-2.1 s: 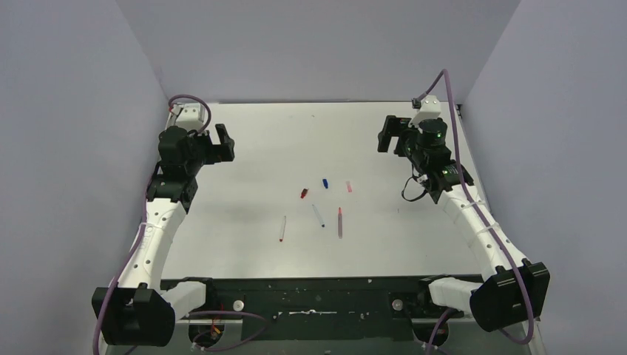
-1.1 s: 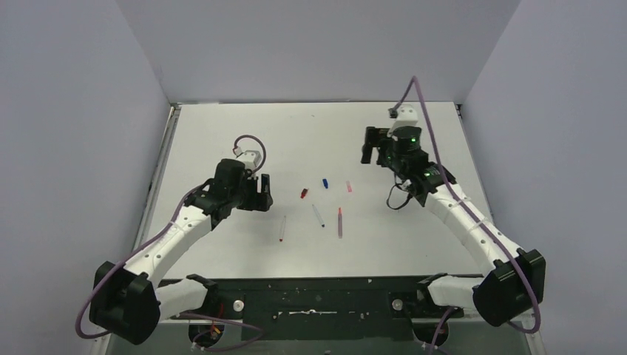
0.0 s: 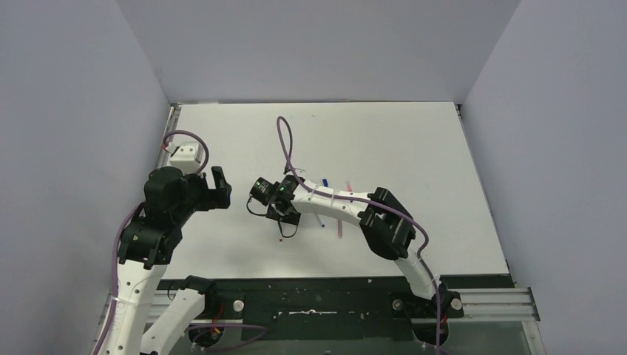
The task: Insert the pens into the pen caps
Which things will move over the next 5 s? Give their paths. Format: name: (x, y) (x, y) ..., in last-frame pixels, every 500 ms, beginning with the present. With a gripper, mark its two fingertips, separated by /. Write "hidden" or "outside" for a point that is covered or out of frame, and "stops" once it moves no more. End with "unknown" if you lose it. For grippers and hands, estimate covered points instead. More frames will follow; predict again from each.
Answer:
white pen with red tip: (283, 228) (282, 228) (281, 227) (289, 219) (299, 179) (298, 167) hidden hidden hidden hidden hidden
robot's left gripper: (200, 185)/(230, 186) (199, 185)/(230, 186) (199, 185)/(231, 186) (208, 185)/(240, 188) (231, 187)/(258, 191) (262, 181)/(281, 186) (275, 175)/(294, 180) (283, 169)/(298, 174) (289, 172)/(299, 175) (294, 174)/(296, 175) (290, 177)/(293, 178)
robot's right gripper: (278, 217)/(291, 220) (277, 219)/(285, 221) (280, 218)/(283, 219) (285, 217)/(288, 217) (292, 172)/(295, 172) (297, 154)/(300, 155) (293, 158)/(296, 158) (292, 159)/(295, 159) (291, 158)/(294, 159) (288, 158)/(291, 159) (292, 156)/(312, 157)

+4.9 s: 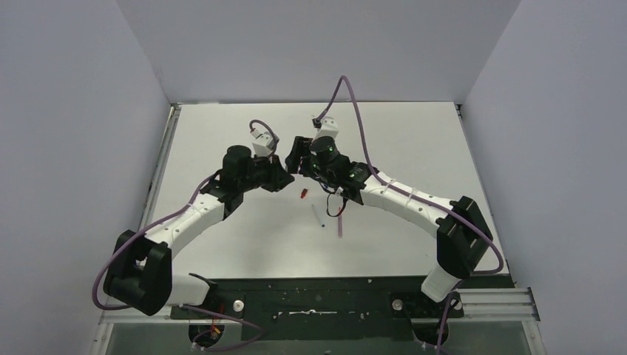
red pen cap: (304, 193) (304, 193) (304, 193) (304, 193) (304, 193) (304, 193) (303, 189) (293, 164) (285, 160) stops
robot's left gripper: (291, 177)/(293, 177) (278, 187)/(280, 188) (268, 194)/(271, 195) (268, 194)/(270, 196) (268, 195)/(270, 196) (268, 195)/(270, 197) (269, 196)/(271, 197) (284, 201)/(286, 203) (293, 188)/(294, 190) stops
robot's right gripper: (288, 159)/(307, 159) (303, 143)/(322, 148) (302, 183)/(312, 185) (297, 190)/(309, 192) (298, 191)/(310, 193) (305, 189)/(309, 190) (304, 188)/(309, 189) (292, 143)/(296, 142) (283, 150)/(287, 148) stops

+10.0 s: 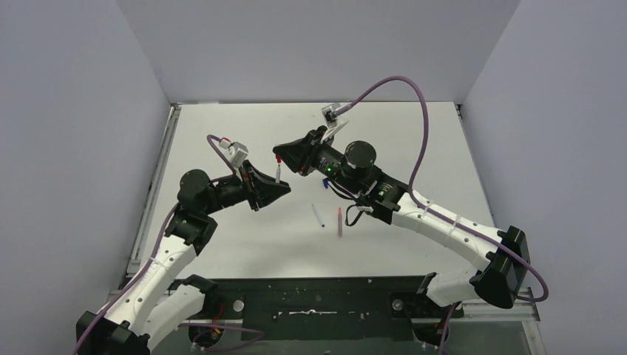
red pen cap: (278, 158) (278, 158) (279, 159) (278, 160) (278, 160) (278, 162) (279, 160) (282, 157) (280, 163) (277, 166) (270, 172)
robot's left gripper: (289, 185)/(290, 187) (290, 185)/(291, 187) (289, 184)/(290, 186) (289, 185)/(290, 186) (289, 185)/(290, 187) (288, 184)/(289, 186) (287, 179)/(289, 180) (285, 177)/(286, 179) (280, 180)/(282, 182) (278, 182)/(279, 184) (273, 187)/(275, 188)
robot's right gripper: (275, 147)/(279, 145) (275, 148)/(279, 146) (275, 149)/(279, 147) (275, 149)/(279, 147) (275, 150)/(279, 148) (275, 152)/(279, 150) (278, 151)/(282, 150) (281, 152)/(286, 151) (280, 159)/(285, 158) (277, 161)/(282, 161) (269, 167)/(274, 166)

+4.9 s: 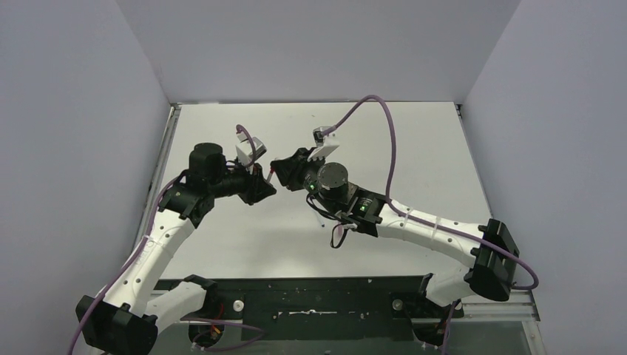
white pen with red tip: (267, 181) (261, 173) (251, 139) (263, 159) (269, 167) (272, 171) (274, 176) hidden (268, 209) stops
red pen cap: (271, 172) (261, 164) (249, 129) (261, 149) (267, 158) (271, 162) (273, 167) hidden hidden (275, 200) (277, 200)
robot's left gripper: (274, 186)/(276, 188) (271, 188)/(273, 190) (263, 139)/(265, 141) (280, 170)/(281, 172) (286, 183)/(287, 185) (287, 184)/(288, 187) (287, 186)/(288, 188) (271, 203)/(274, 204) (262, 218)/(265, 219) (260, 214)/(269, 217) (258, 196)/(267, 197)
robot's right gripper: (271, 166)/(276, 166) (262, 175)/(267, 174) (275, 254)/(278, 251) (295, 184)/(317, 168) (272, 178)/(290, 160) (267, 167)/(282, 150) (267, 163)/(285, 145) (327, 140)/(347, 141) (307, 185)/(327, 181) (308, 199)/(323, 194) (312, 206)/(318, 204)

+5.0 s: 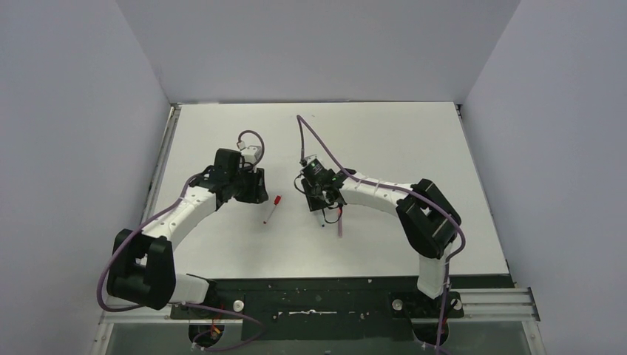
white pen with blue tip: (318, 216) (318, 216) (317, 213) (311, 195) (296, 170) (288, 173) (282, 178) (279, 184) (278, 190) stops
robot's left gripper: (258, 196)/(267, 197) (257, 192)/(266, 194) (256, 191)/(265, 192) (273, 196)/(280, 197) (288, 186)/(293, 188) (289, 183)/(295, 185) (290, 182)/(292, 183) (283, 198)/(285, 199) (282, 203)/(284, 203) stops
robot's right gripper: (312, 206)/(318, 204) (314, 209)/(318, 207) (314, 208)/(318, 207) (305, 182)/(309, 181) (292, 159)/(296, 158) (282, 167)/(286, 166) (278, 166)/(290, 162) (320, 152)/(334, 151) (322, 175)/(332, 173) (322, 179)/(330, 178) (324, 180)/(327, 179)

